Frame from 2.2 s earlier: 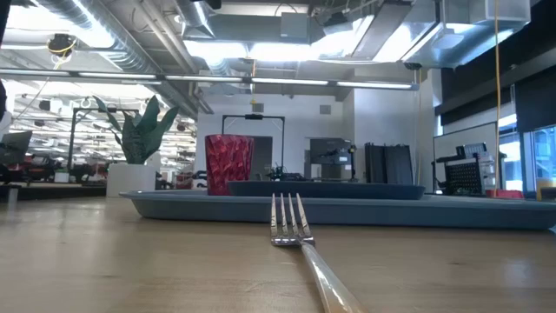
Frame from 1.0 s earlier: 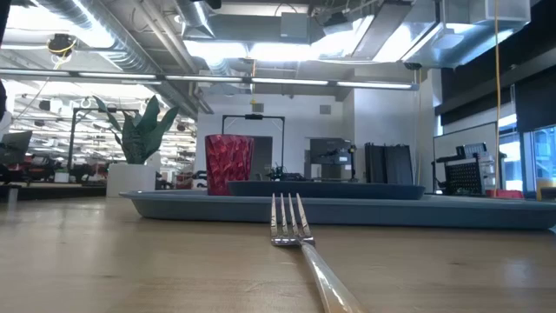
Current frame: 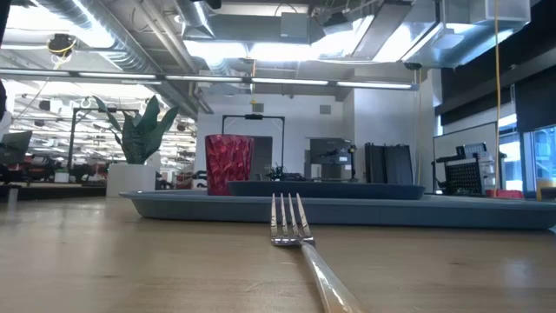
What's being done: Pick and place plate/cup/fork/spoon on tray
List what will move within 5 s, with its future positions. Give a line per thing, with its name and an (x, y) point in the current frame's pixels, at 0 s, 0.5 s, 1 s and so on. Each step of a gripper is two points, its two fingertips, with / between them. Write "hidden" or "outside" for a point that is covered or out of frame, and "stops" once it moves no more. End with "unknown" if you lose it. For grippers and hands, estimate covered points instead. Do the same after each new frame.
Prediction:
metal spoon with orange handle: hidden hidden hidden hidden hidden hidden hidden hidden hidden (471, 169) (427, 191)
robot's right gripper: outside outside outside outside outside outside outside outside (532, 155)/(532, 155) (423, 168)/(423, 168) (412, 192)/(412, 192)

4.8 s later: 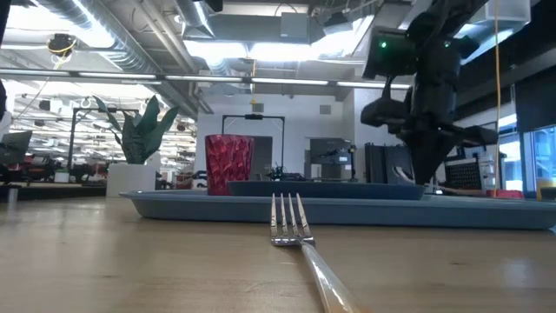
robot's right gripper: (417, 185)/(417, 185) (407, 207)/(407, 207) (409, 211)/(410, 212) (406, 211)/(410, 211) (406, 211)/(409, 211) (391, 198)/(395, 199) (395, 198)/(399, 199) (394, 200)/(398, 200) (369, 181)/(369, 181) (357, 182)/(358, 182) (362, 205)/(362, 205)

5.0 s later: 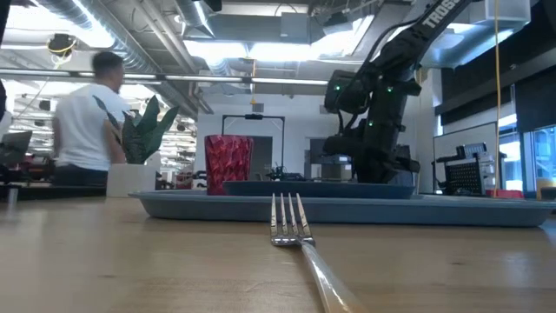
robot's left gripper: (219, 9)/(219, 9) (221, 11)/(221, 11) (213, 1)/(213, 1) outside (302, 29)/(311, 23) (338, 132)/(360, 123) (323, 144)/(341, 137) (303, 164)/(322, 158) (320, 208)/(340, 201) (294, 217)/(312, 212) (296, 234)/(314, 229)
robot's right gripper: (362, 205)/(362, 205) (351, 172)/(352, 172) (381, 80)/(381, 80) (435, 9)/(435, 9) outside outside stops

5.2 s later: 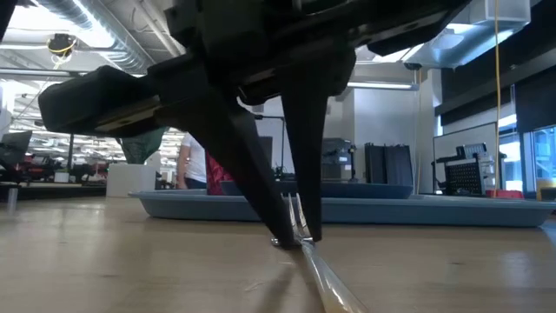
metal fork with orange handle: (314, 259) (317, 259) (320, 259) (329, 259) (338, 260) (348, 260) (473, 225) (508, 178) (521, 213) (528, 234) (532, 246)
robot's left gripper: (296, 240)/(314, 235) (301, 238)/(319, 234) (303, 241)/(320, 236) (295, 246)/(313, 242) (317, 299)/(338, 295) (341, 297)/(345, 297) (442, 215)/(443, 214) (502, 181)/(503, 181) (527, 208)/(527, 208) (536, 238)/(537, 237) (543, 261)/(550, 258)

